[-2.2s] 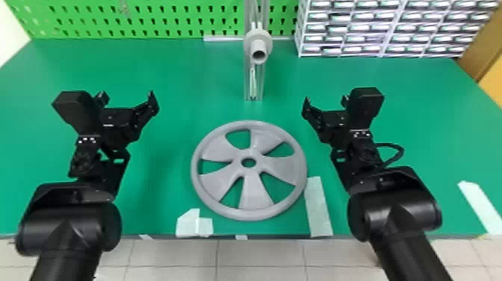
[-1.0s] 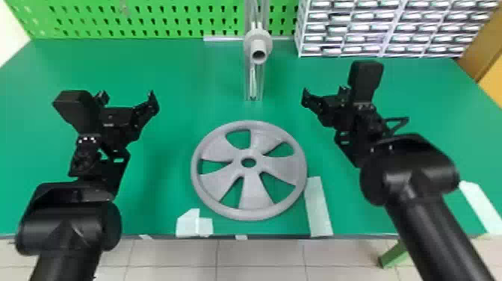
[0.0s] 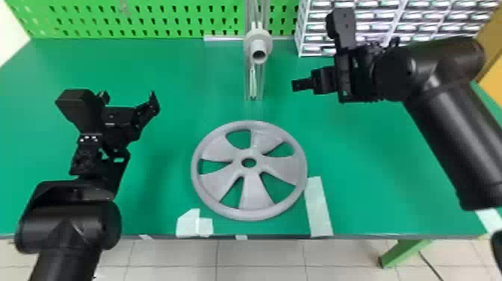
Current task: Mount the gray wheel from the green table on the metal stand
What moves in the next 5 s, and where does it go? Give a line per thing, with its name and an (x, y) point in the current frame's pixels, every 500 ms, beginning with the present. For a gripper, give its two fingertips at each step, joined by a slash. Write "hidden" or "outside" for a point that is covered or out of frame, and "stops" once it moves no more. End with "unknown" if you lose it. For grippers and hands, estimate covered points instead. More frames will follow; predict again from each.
robot's left gripper: (107, 89)/(152, 89) (110, 86)/(154, 88) (112, 81)/(157, 84) (115, 78)/(160, 81) (119, 74)/(164, 79) stops
robot's right gripper: (294, 82)/(323, 76) (294, 96)/(320, 88) (294, 104)/(319, 93) (290, 109)/(315, 97) (282, 118)/(306, 105) (282, 124)/(305, 110) (284, 128)/(307, 114) (282, 129)/(305, 115) (278, 132)/(301, 118) (277, 135)/(300, 121) (279, 139)/(301, 125)

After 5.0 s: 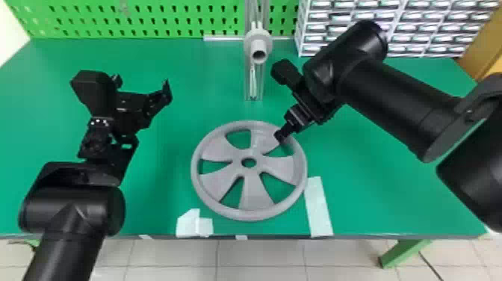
robot's right gripper: (279, 139)/(301, 125) (279, 143)/(301, 128) (281, 145)/(302, 130) (283, 148)/(302, 135) (286, 147)/(297, 139) (287, 145)/(295, 140) (288, 144)/(294, 140) (286, 146)/(293, 142) (286, 148)/(293, 144) (289, 147)/(292, 145) (289, 143)/(292, 142)

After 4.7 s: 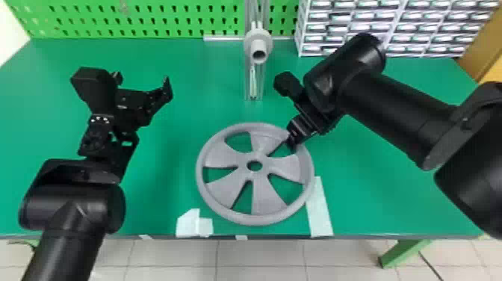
gray five-spoke wheel: (255, 173) (247, 167) (240, 161) (240, 154) (238, 149) (237, 144) (246, 134) (251, 126) (252, 119) (252, 107) (251, 94)
robot's left gripper: (121, 69)/(166, 75) (119, 71)/(164, 76) (112, 72)/(158, 76) (108, 71)/(155, 75) (95, 74)/(143, 75) (89, 74)/(138, 73) (85, 75)/(134, 73) (84, 79)/(134, 75) (97, 91)/(146, 88) (105, 105)/(155, 99) (120, 114)/(168, 108)
robot's right gripper: (290, 146)/(293, 144) (286, 143)/(289, 141) (278, 139)/(282, 138) (282, 135)/(285, 134) (277, 131)/(280, 130) (284, 127)/(288, 126) (298, 118)/(303, 117) (305, 112)/(310, 112) (309, 104)/(313, 104) (316, 96)/(320, 95) (315, 91)/(320, 91)

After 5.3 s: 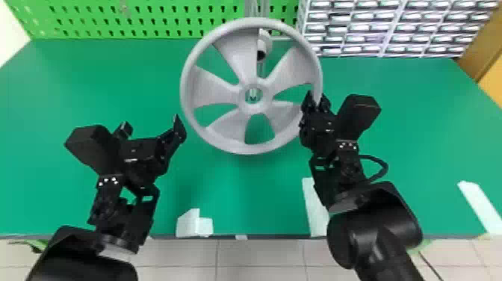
gray five-spoke wheel: (251, 86) (249, 82) (248, 81) (247, 77) (246, 73) (246, 71) (249, 75) (250, 70) (253, 61) (255, 59) (257, 57)
robot's left gripper: (130, 120)/(176, 114) (148, 119)/(191, 115) (166, 111)/(206, 109) (168, 102)/(205, 99) (173, 91)/(198, 88) (181, 82)/(200, 80) (195, 82)/(208, 81) (191, 78)/(204, 76) (189, 65)/(202, 64) (195, 54)/(208, 53) (200, 57)/(213, 56)
robot's right gripper: (314, 88)/(318, 89) (312, 87)/(317, 88) (311, 87)/(316, 87) (311, 84)/(316, 85) (309, 83)/(314, 84) (310, 83)/(314, 84) (312, 86)/(316, 87) (314, 83)/(318, 84) (315, 78)/(320, 79) (316, 74)/(320, 75) (321, 73)/(325, 74)

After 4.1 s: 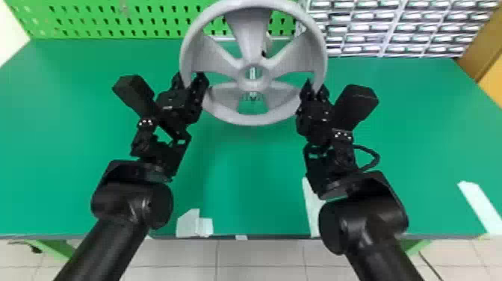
gray five-spoke wheel: (253, 60) (255, 58) (257, 57) (259, 55) (257, 52) stops
robot's left gripper: (189, 63)/(202, 61) (198, 54)/(211, 53) (200, 57)/(213, 56) (194, 53)/(206, 51) (193, 50)/(206, 49) (188, 46)/(201, 45) (188, 46)/(201, 45) (189, 49)/(202, 48) (190, 51)/(203, 50) (188, 50)/(200, 49) (183, 47)/(196, 46)
robot's right gripper: (315, 78)/(320, 79) (317, 73)/(321, 74) (320, 74)/(325, 75) (317, 72)/(322, 73) (317, 67)/(322, 68) (316, 63)/(321, 64) (317, 61)/(322, 62) (319, 63)/(324, 64) (322, 64)/(327, 65) (325, 62)/(329, 63) (325, 56)/(330, 57)

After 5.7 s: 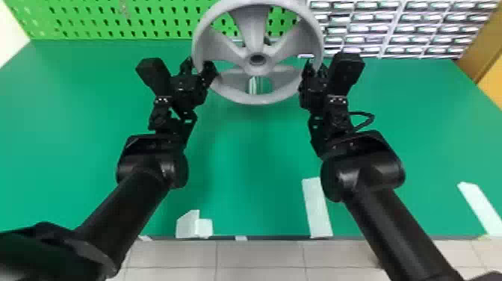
robot's left gripper: (185, 51)/(197, 50) (192, 48)/(204, 48) (193, 46)/(206, 45) (191, 50)/(204, 50) (191, 45)/(204, 44) (190, 48)/(202, 48) (195, 53)/(208, 53) (193, 51)/(206, 51) (191, 50)/(205, 50) (188, 49)/(202, 49) (186, 49)/(202, 49)

